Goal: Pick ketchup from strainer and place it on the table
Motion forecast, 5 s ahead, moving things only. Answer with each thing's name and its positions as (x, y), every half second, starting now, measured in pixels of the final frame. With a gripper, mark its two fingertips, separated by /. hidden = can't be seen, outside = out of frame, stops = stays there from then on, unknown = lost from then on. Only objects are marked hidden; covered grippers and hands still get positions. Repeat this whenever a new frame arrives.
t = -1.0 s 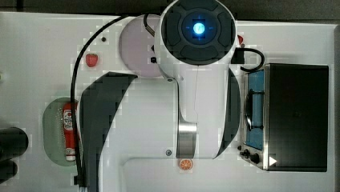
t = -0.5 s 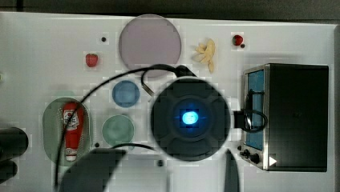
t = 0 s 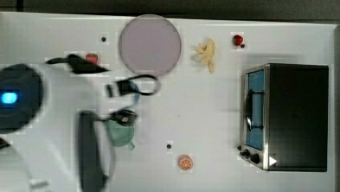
red ketchup bottle: hidden hidden hidden (73, 130) hidden hidden (70, 131) (73, 107) hidden hidden (197, 106)
robot gripper: (61, 105)/(98, 103) (57, 112)/(91, 109) (54, 119)/(84, 114) (50, 126)/(78, 120) (58, 125)/(80, 123) (61, 125)/(81, 125) (59, 127)/(80, 127) (62, 104)/(84, 104) (118, 76)/(140, 80) (190, 78)/(206, 91) (196, 94)/(207, 110)

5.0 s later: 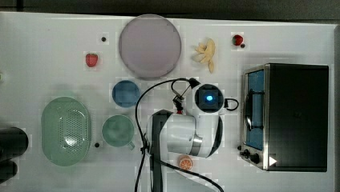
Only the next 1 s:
robot gripper: (195, 95)/(206, 111) (183, 95)/(193, 110) (182, 80)/(198, 102)

